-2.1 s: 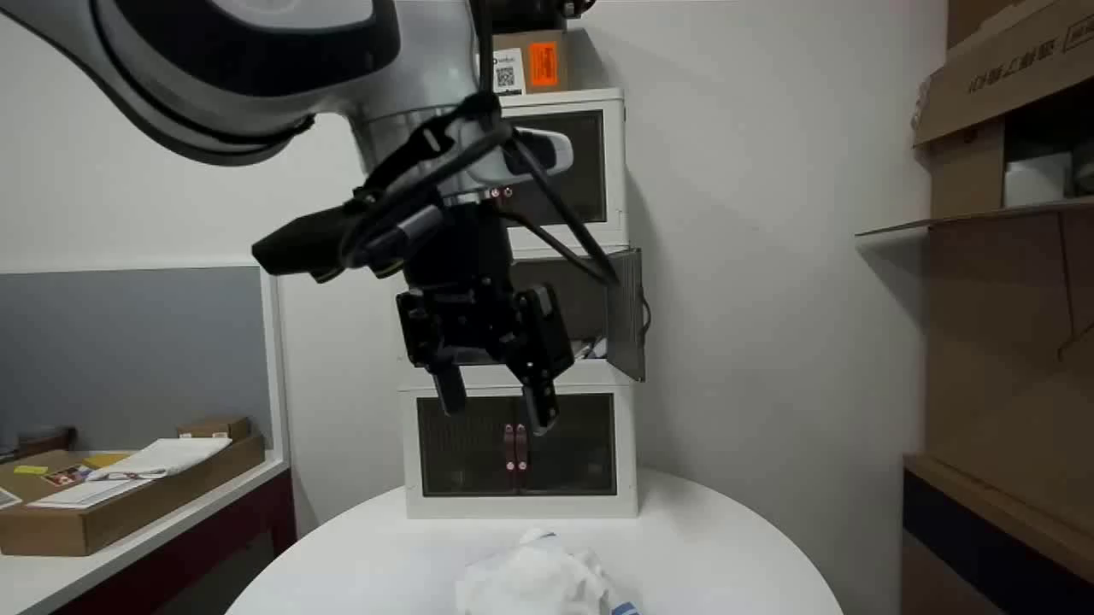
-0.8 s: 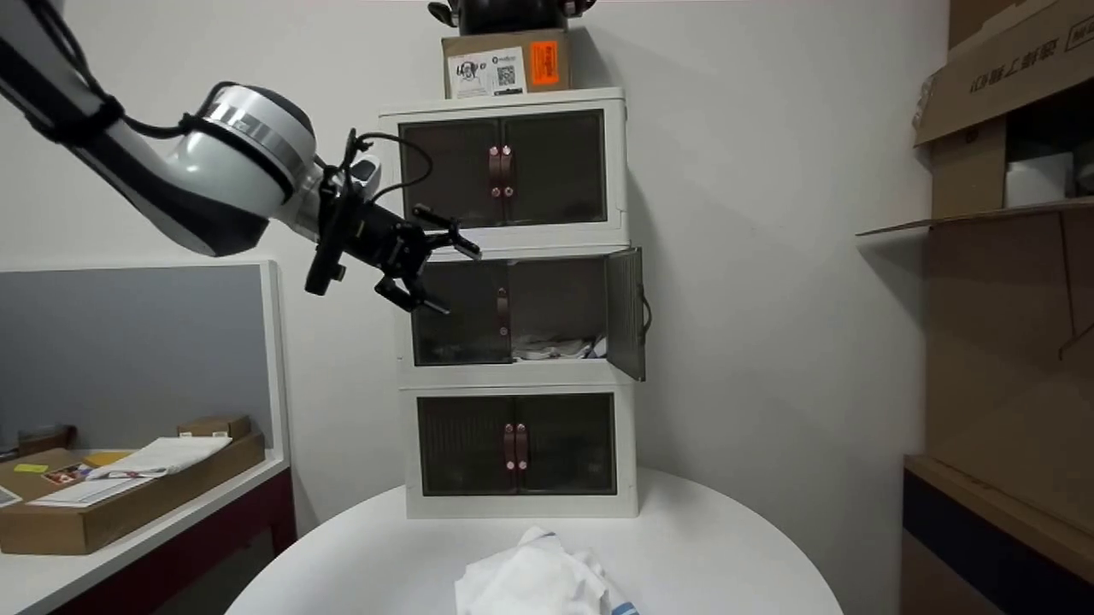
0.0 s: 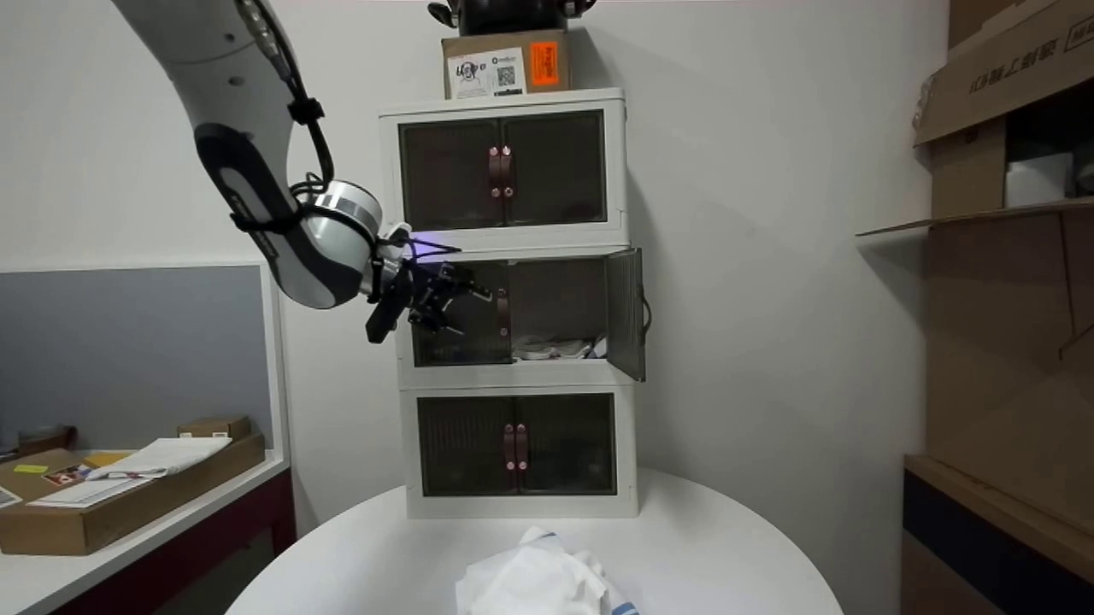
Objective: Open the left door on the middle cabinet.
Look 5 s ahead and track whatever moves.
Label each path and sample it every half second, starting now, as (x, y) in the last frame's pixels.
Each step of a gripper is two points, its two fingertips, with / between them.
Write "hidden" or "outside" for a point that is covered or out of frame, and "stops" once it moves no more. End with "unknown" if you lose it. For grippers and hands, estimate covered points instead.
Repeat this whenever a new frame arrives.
gripper: (489, 298)/(465, 327) (505, 295)/(480, 319) (515, 293)/(490, 317) (526, 295)/(504, 315) (510, 310)/(502, 316) (492, 318)/(491, 318) (468, 326)/(461, 330) (452, 346)/(425, 359) (444, 343)/(405, 359) (460, 335)/(414, 354) (499, 250)/(455, 273)

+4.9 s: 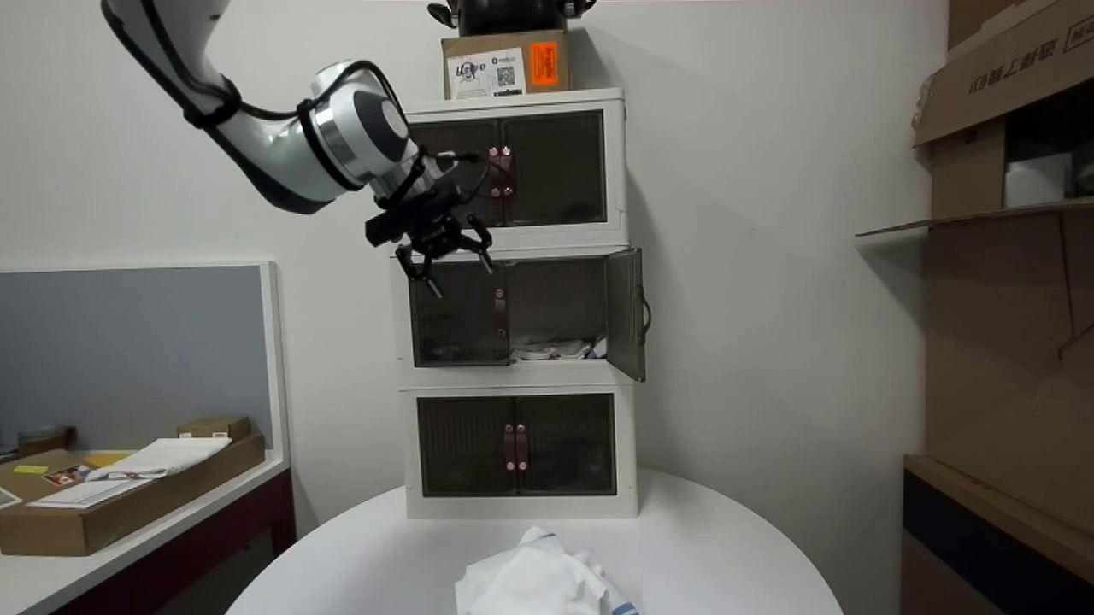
dark translucent cabinet door: (460, 314) (460, 314) (460, 314) (460, 314) (460, 314) (460, 314) (459, 314) (455, 314) (439, 316) (407, 317) (373, 321)
gripper: (489, 273)/(444, 295) (516, 233)/(474, 256) (511, 257)/(469, 276) (508, 263)/(467, 282) (512, 261)/(472, 281) (507, 266)/(467, 284) (506, 266)/(464, 283) (499, 265)/(455, 279) (471, 264)/(422, 277) (409, 265)/(354, 275) (339, 268)/(278, 276)

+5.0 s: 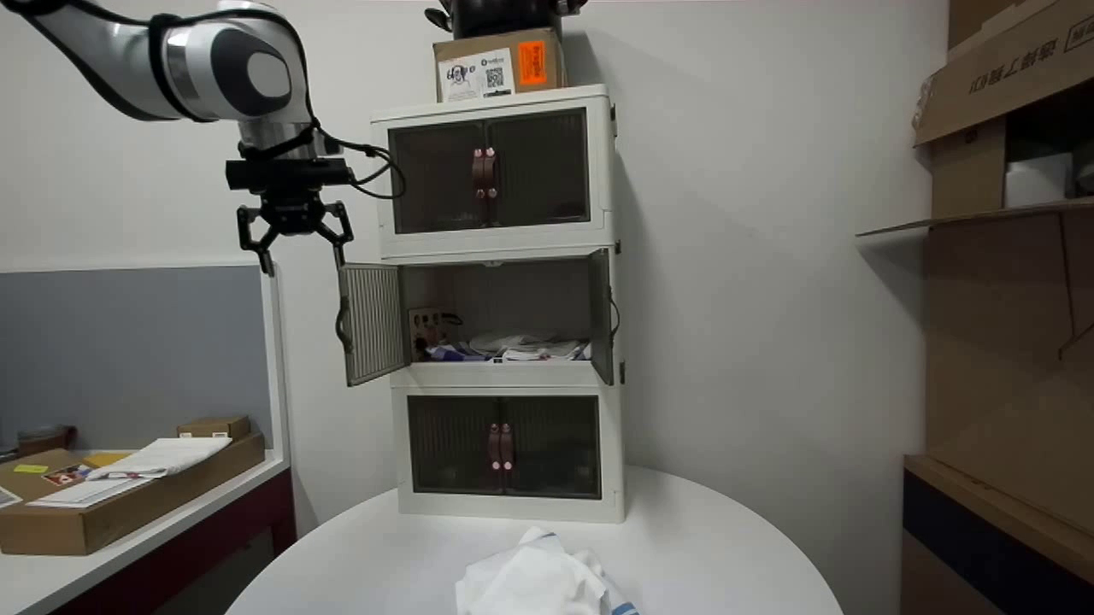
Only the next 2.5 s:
gripper: (339, 268)/(278, 276) (327, 270)/(265, 276) (361, 213)/(305, 218) (422, 126)/(373, 141) (481, 205)/(428, 223) (479, 306)/(420, 309)

